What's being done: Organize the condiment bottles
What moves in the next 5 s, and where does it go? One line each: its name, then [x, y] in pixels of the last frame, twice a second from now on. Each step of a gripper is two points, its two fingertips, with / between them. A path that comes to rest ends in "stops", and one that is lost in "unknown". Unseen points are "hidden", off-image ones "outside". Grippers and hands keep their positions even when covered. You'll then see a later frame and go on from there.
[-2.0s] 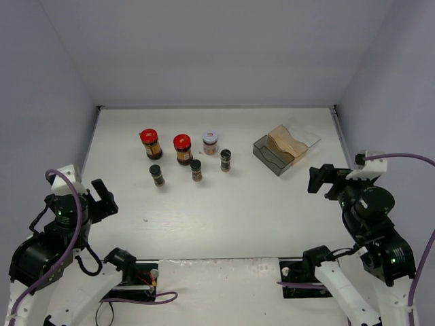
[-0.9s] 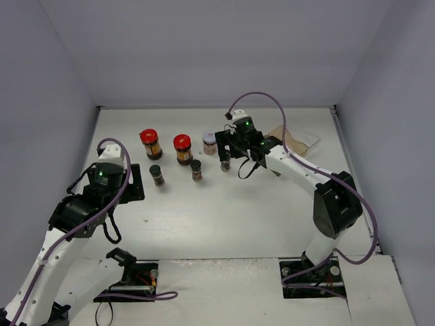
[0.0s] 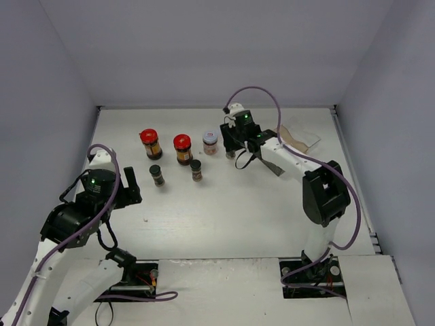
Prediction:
black-capped spice shaker: [230, 147] [277, 112] [295, 116] [294, 124] [294, 125] hidden hidden [294, 126] stops
black-capped brown spice shaker: [196, 170] [196, 170] [196, 170] [196, 170] [196, 170] [196, 170] [196, 170] [196, 170] [200, 169] [235, 148] [289, 131]
robot's left gripper: [116, 192]/[139, 189] [117, 193]/[140, 189] [123, 192]/[146, 189] [126, 189]/[148, 187] [127, 190]/[150, 189] [127, 190]/[149, 188] [125, 193]/[147, 190] [120, 200]/[142, 198] [118, 202]/[141, 200] [118, 200]/[141, 198] [124, 195]/[147, 193]
robot's right gripper: [226, 144]/[234, 141] [280, 102]/[289, 103] [291, 111]/[300, 112] [291, 121]/[299, 122] [283, 119]/[303, 121] [259, 103]/[282, 99] [191, 165]/[208, 150] [183, 175]/[201, 161] [189, 177]/[199, 170] [210, 161]/[217, 157] [282, 127]/[292, 127]

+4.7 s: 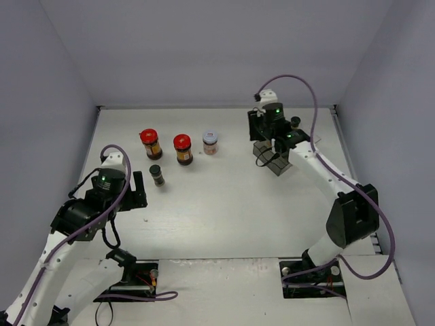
black-capped brown spice shaker: [258, 132] [306, 130] [307, 130] [301, 132] stops
black-capped spice shaker: [157, 176] [157, 176] [157, 176] [157, 176] [157, 176] [157, 176] [157, 176] [157, 176] [157, 176] [158, 176] [171, 175]
robot's left gripper: [122, 197]/[145, 195] [126, 193]/[149, 192] [128, 192]/[150, 191] [130, 190]/[152, 189] [129, 190]/[151, 189] [128, 190]/[151, 189] [128, 190]/[150, 189] [116, 189]/[139, 186] [103, 199]/[127, 196] [100, 202]/[125, 199] [107, 198]/[131, 195]
robot's right gripper: [252, 131]/[261, 129] [302, 132]/[311, 133] [303, 133]/[311, 134] [297, 137]/[305, 138] [296, 134]/[303, 135] [292, 134]/[306, 136] [267, 111]/[287, 108] [179, 161]/[195, 147] [150, 178]/[164, 162] [152, 178]/[157, 172] [178, 167]/[184, 161]

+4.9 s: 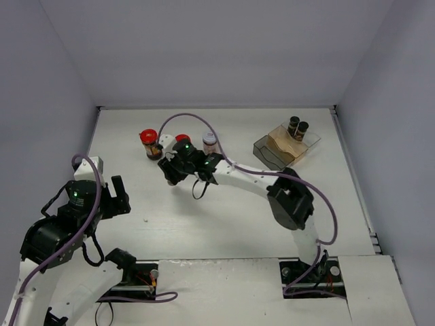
black-capped spice shaker: [171, 175] hidden [312, 133] [311, 132] [308, 136] [307, 138] hidden [307, 139] stops
red-lidded sauce jar: [183, 149] [183, 149] [183, 149] [183, 149] [183, 149] [183, 149] [183, 149] [183, 149] [183, 149] [184, 150] [212, 150]
robot's left gripper: [104, 199]/[128, 196] [123, 190]/[146, 188] [127, 186]/[150, 185] [128, 184]/[151, 183] [129, 183]/[151, 183] [128, 183]/[150, 182] [127, 183]/[149, 183] [122, 190]/[145, 189] [114, 194]/[138, 193] [111, 195]/[135, 193] [118, 191]/[141, 189]
robot's right gripper: [167, 176]/[173, 170] [270, 124]/[279, 122] [308, 132]/[317, 133] [307, 131]/[315, 133] [305, 136]/[313, 138] [300, 132]/[321, 135] [260, 118]/[283, 112] [187, 150]/[203, 136] [174, 152]/[189, 138] [174, 153]/[184, 143] [212, 136]/[225, 127]

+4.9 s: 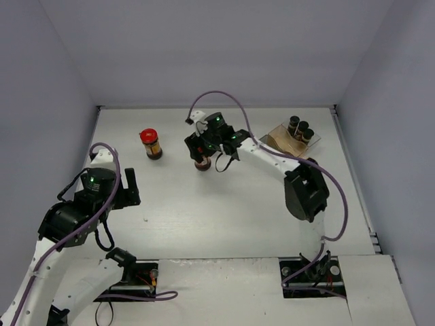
red-lidded sauce jar: [201, 153] [248, 139] [286, 127] [282, 129] stops
red-lidded sauce jar: [151, 144] [151, 144] [151, 144] [151, 144] [151, 144] [151, 144] [151, 144] [151, 144] [159, 148] [188, 162] [213, 176]
robot's left gripper: [115, 193]/[138, 191] [122, 189]/[145, 187] [124, 188]/[147, 186] [125, 187]/[148, 185] [126, 188]/[149, 186] [128, 188]/[151, 186] [135, 160]/[155, 157] [142, 143]/[160, 141] [147, 136]/[161, 134] [163, 143]/[178, 144] [213, 164]/[227, 171]
robot's right gripper: [192, 156]/[203, 146] [266, 112]/[282, 108] [277, 123]/[292, 120] [273, 127]/[287, 125] [272, 130]/[286, 127] [274, 113]/[296, 109] [262, 120]/[285, 114] [265, 138]/[287, 132] [265, 145]/[288, 138] [267, 147]/[289, 141] [268, 152]/[291, 146]

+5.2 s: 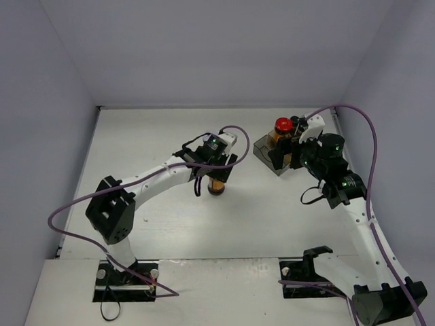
red-lidded sauce jar: [215, 179] [215, 179] [215, 179] [215, 179] [215, 179] [219, 177] [266, 143] [294, 135] [297, 140] [296, 143] [297, 144]
robot's left gripper: [215, 167]/[229, 174] [215, 165]/[231, 173] [207, 155]/[226, 163] [147, 159]/[170, 160] [122, 182]/[150, 182] [122, 183]/[149, 183] [123, 183]/[150, 183] [125, 184]/[152, 185] [126, 186]/[153, 187] stops
robot's right gripper: [269, 154]/[292, 148] [269, 154]/[292, 149] [266, 156]/[288, 150] [224, 172]/[244, 160] [206, 181]/[225, 168] [210, 181]/[223, 172] [259, 145]/[275, 142] [289, 132]/[305, 133] [289, 138]/[305, 140] [288, 143]/[305, 145] [274, 122]/[298, 123]

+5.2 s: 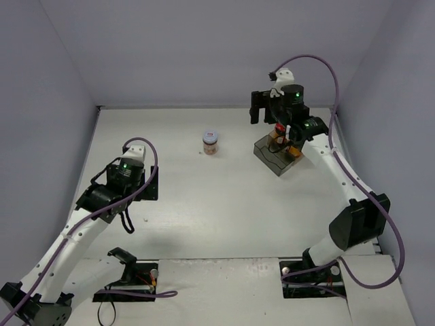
white-lidded jar: [210, 143] [210, 143] [210, 144] [223, 144] [255, 142] [276, 148] [272, 150] stops
robot's left gripper: [128, 187]/[154, 189] [126, 189]/[153, 191] [122, 193]/[149, 194] [122, 193]/[149, 194] [128, 191]/[155, 192] [133, 190]/[159, 191] [131, 191]/[157, 190] [131, 192]/[157, 192] [130, 193]/[156, 193] [127, 193]/[154, 192] [121, 194]/[148, 193]
robot's right gripper: [251, 113]/[275, 109] [208, 138]/[226, 130] [199, 144]/[212, 136] [214, 149]/[226, 143] [257, 140]/[271, 138] [270, 143]/[284, 141] [264, 147]/[278, 146] [264, 151]/[277, 149] [263, 141]/[282, 138] [279, 139]/[305, 136] [298, 165]/[326, 164]

